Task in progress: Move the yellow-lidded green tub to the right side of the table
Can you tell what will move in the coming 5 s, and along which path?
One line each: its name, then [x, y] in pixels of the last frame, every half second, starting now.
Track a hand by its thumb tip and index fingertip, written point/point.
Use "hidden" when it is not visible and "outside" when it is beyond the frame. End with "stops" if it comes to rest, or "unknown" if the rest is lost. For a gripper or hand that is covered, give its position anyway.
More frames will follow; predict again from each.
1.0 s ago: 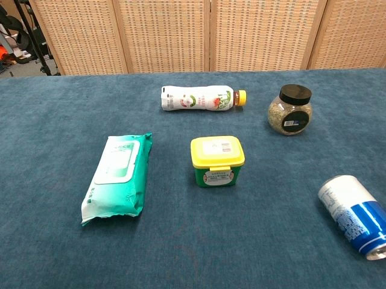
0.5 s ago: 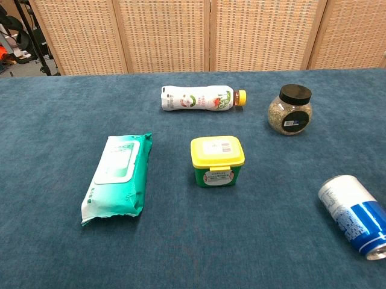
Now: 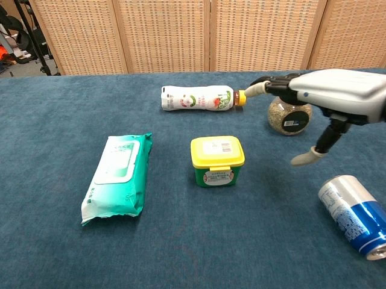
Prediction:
yellow-lidded green tub: [217, 161] [217, 161] [217, 158] [217, 149] [309, 58] [373, 122] [373, 153] [369, 163] [369, 163] [367, 158] [376, 155]
five-fingered robot hand: [292, 163]/[245, 93] [244, 178]/[201, 117] [227, 179]/[190, 126] [221, 169]/[195, 128] [314, 78]/[286, 33] [385, 136]/[348, 105] [385, 166]/[348, 129] [385, 169]/[345, 116] [385, 177]/[340, 126] [378, 171]/[336, 130] [380, 166]/[347, 131]

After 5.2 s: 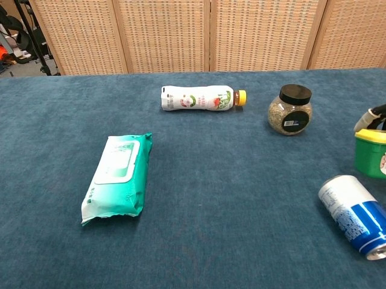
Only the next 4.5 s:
yellow-lidded green tub: [384, 154] [381, 159] [373, 154] [373, 154] [372, 150] [375, 149] [384, 158] [383, 166] [379, 159] [378, 153]
five-fingered robot hand: [385, 167]/[355, 131] [385, 169]/[359, 125] [385, 164]/[358, 109] [385, 173]/[358, 123] [384, 169]/[358, 126] [383, 166]/[363, 125] [385, 174]/[370, 139] [385, 178]/[367, 142] [385, 156]/[362, 106] [385, 120]/[367, 67]

